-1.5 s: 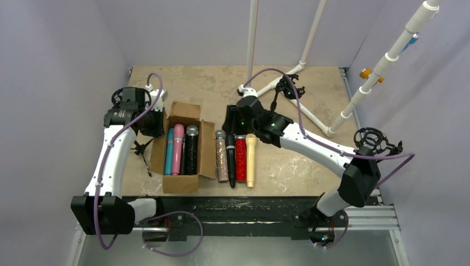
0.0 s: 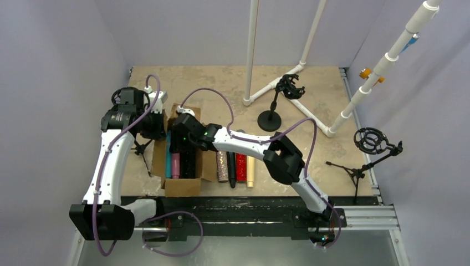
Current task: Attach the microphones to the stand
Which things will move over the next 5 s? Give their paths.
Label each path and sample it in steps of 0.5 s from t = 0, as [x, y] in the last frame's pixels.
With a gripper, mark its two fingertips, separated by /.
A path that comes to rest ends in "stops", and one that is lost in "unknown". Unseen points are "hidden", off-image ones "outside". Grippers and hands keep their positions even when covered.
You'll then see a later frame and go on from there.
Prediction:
pink microphone: [176, 153] [178, 143] [245, 147] [262, 164] [262, 166] [257, 158] [254, 155] [254, 155] [255, 155] [257, 156] [265, 156]
robot's right gripper: [171, 150]/[179, 148] [174, 138]/[181, 136] [242, 142]/[249, 142] [261, 162]/[268, 162] [258, 160]/[265, 159] [253, 150]/[260, 149] [236, 126]/[246, 125] [180, 144]/[192, 139] [185, 155]/[196, 151] [184, 158]/[195, 155] [184, 152]/[191, 151]

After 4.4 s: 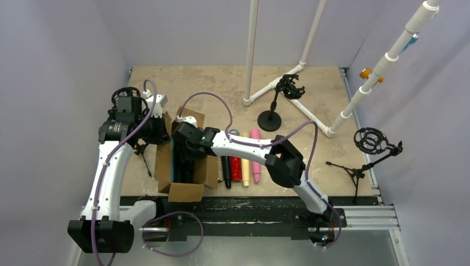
pink microphone: [256, 156] [264, 156] [272, 156] [282, 158] [293, 161] [306, 166] [316, 170] stops
blue microphone: [173, 159] [174, 159] [175, 160] [175, 160] [175, 160] [175, 160] [176, 162] [176, 162] [175, 163] [174, 162] [192, 153]
black glitter microphone with silver head: [188, 157] [187, 154] [194, 142] [241, 142] [250, 150] stops
cream microphone: [245, 159] [252, 159] [258, 159] [258, 159] [259, 159] stops
robot's left gripper: [169, 138]/[169, 138] [167, 139]/[168, 139] [161, 139]/[162, 139] [161, 140]/[161, 140] [161, 140]/[161, 140] [161, 140]/[162, 140] [164, 141]/[165, 141] [164, 141]/[165, 141] [163, 142]/[164, 142] [163, 142]/[164, 142] [159, 141]/[160, 141]
robot's right gripper: [184, 159]/[195, 155] [184, 154]/[191, 153] [188, 131]/[196, 130] [243, 138]/[250, 137] [248, 148]/[255, 146] [240, 136]/[252, 134] [193, 137]/[204, 133] [175, 161]/[186, 158] [169, 161]/[180, 159] [170, 159]/[175, 158] [172, 143]/[178, 142]

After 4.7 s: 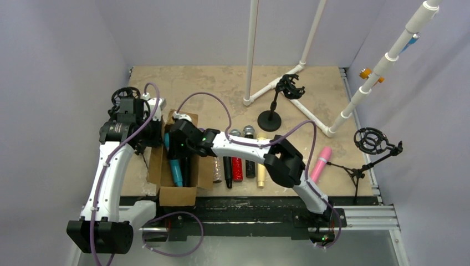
cardboard box: [179, 159] [178, 159] [177, 158] [177, 158] [177, 158] [177, 159] [178, 160] [178, 160] [180, 157] [179, 155] [170, 151]
blue microphone: [173, 160] [209, 146] [249, 145] [269, 153] [277, 157] stops
black microphone with orange end: [186, 164] [185, 163] [184, 163] [184, 163] [184, 163] [183, 164] [180, 165] [178, 164] [177, 160] [181, 150] [181, 155]
robot's left gripper: [161, 142]/[162, 142] [159, 141]/[159, 141] [159, 141]/[159, 141] [159, 141]/[160, 141] [160, 141]/[160, 141] [160, 141]/[161, 142] [160, 142]/[161, 142] [159, 142]/[160, 142] [162, 139]/[162, 140] [158, 137]/[159, 137] [161, 131]/[162, 131]
robot's right gripper: [170, 155]/[176, 154] [190, 134]/[195, 133] [246, 140]/[252, 140] [272, 147]/[278, 147] [270, 149]/[284, 150] [216, 141]/[229, 138] [176, 161]/[188, 156] [171, 166]/[184, 161] [171, 164]/[180, 161] [177, 146]/[182, 145] [190, 121]/[190, 121]

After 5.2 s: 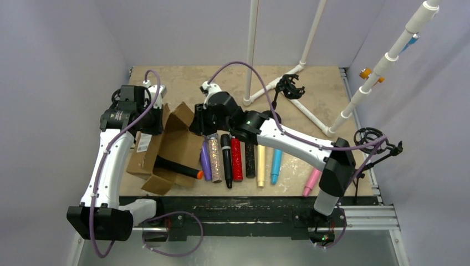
cardboard box: [166, 150] [166, 151] [165, 151] [165, 152] [165, 153] [166, 153] [168, 150] [174, 137] [184, 105] [188, 82] [171, 78]
black microphone with orange end: [177, 168] [177, 169] [176, 167] [177, 170] [177, 174] [180, 177] [183, 173] [192, 160] [216, 141] [250, 142] [285, 156]
robot's left gripper: [162, 129]/[163, 129] [162, 130]/[163, 130] [158, 131]/[159, 131] [162, 132]/[163, 132] [162, 133]/[163, 133] [163, 134]/[164, 134] [163, 134]/[164, 134] [165, 122]/[165, 122] [168, 88]/[169, 88] [172, 66]/[173, 66] [156, 62]/[178, 68]
robot's right gripper: [190, 129]/[195, 127] [170, 167]/[181, 158] [165, 168]/[177, 157] [176, 180]/[187, 169] [165, 176]/[176, 165] [171, 176]/[176, 171] [174, 174]/[179, 169] [190, 162]/[196, 159] [209, 138]/[215, 136] [246, 140]/[253, 140] [282, 154]/[289, 157]

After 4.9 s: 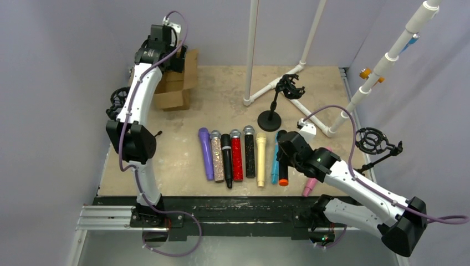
blue microphone: [277, 157] [277, 157] [277, 157] [273, 156] [271, 156] [273, 156] [276, 157] [280, 157] [284, 158] [288, 159] [294, 161]
black microphone with orange end: [283, 157] [297, 149] [292, 151] [296, 154] [302, 156] [309, 158] stops
black tripod microphone stand: [132, 129] [132, 129] [132, 129] [132, 129] [132, 129] [132, 129] [130, 127] [139, 127] [163, 137] [163, 140] [160, 140]
robot's left gripper: [155, 61]/[177, 66] [160, 75]/[184, 84] [152, 107]/[176, 116] [142, 111]/[167, 120] [111, 110]/[140, 114] [101, 126]/[128, 125] [112, 113]/[127, 113] [129, 113]/[135, 114] [163, 123]/[166, 128] [163, 129]/[171, 142] [140, 125]/[158, 135]
robot's right gripper: [280, 153]/[287, 156] [295, 149]/[302, 152] [290, 148]/[298, 150] [274, 137]/[290, 139] [252, 129]/[269, 128] [246, 132]/[262, 129] [248, 131]/[260, 129] [247, 131]/[256, 129] [249, 130]/[256, 128] [245, 133]/[252, 131] [240, 134]/[248, 132]

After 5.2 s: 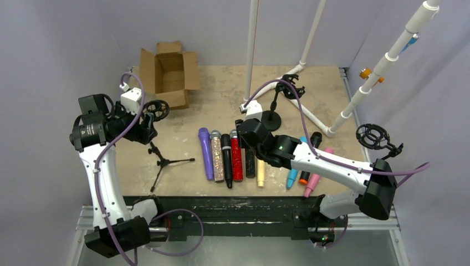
red glitter microphone: [236, 155] [236, 155] [236, 155] [236, 155] [236, 155] [236, 155] [236, 155] [238, 154] [232, 123] [199, 102] [169, 85]
black tripod microphone stand: [159, 140] [161, 137] [163, 137] [166, 129] [171, 131] [176, 134] stops
robot's left gripper: [139, 125]/[156, 132] [147, 113]/[157, 119] [153, 120]/[158, 126] [156, 109]/[160, 116] [159, 113]/[162, 120] [170, 115]/[175, 126] [163, 117]/[174, 133] [154, 116]/[170, 132] [149, 109]/[169, 122] [162, 99]/[178, 112] [174, 102]/[182, 115]
robot's right gripper: [238, 133]/[246, 131] [239, 135]/[247, 133] [239, 135]/[246, 133] [238, 135]/[246, 132] [235, 144]/[243, 141] [234, 148]/[244, 145] [232, 149]/[242, 146] [232, 151]/[241, 149] [225, 119]/[234, 117] [200, 69]/[210, 66] [157, 86]/[165, 80]

